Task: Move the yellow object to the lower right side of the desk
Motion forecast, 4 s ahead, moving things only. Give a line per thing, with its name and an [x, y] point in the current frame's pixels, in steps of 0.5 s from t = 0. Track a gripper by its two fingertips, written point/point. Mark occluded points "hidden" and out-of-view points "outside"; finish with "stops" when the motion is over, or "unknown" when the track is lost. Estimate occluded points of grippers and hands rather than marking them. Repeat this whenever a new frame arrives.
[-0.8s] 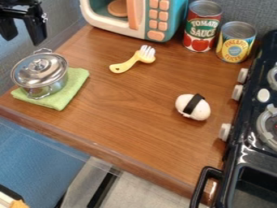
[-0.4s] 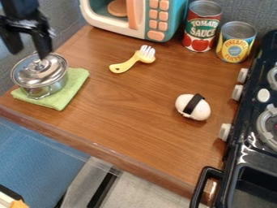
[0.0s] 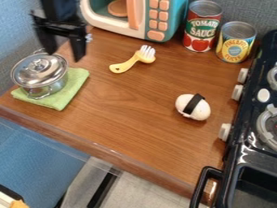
yellow dish brush: [133, 59] [133, 59] [133, 59] [135, 57] [133, 58] [120, 67] [128, 106] [133, 119] [138, 131]
black robot gripper: [51, 54]/[78, 61] [94, 48]/[119, 56] [111, 56]/[133, 65] [123, 62]/[136, 68] [125, 64]/[136, 68] [110, 71]/[123, 78] [117, 111]/[131, 120] [118, 117]/[141, 131] [119, 124]/[151, 142]

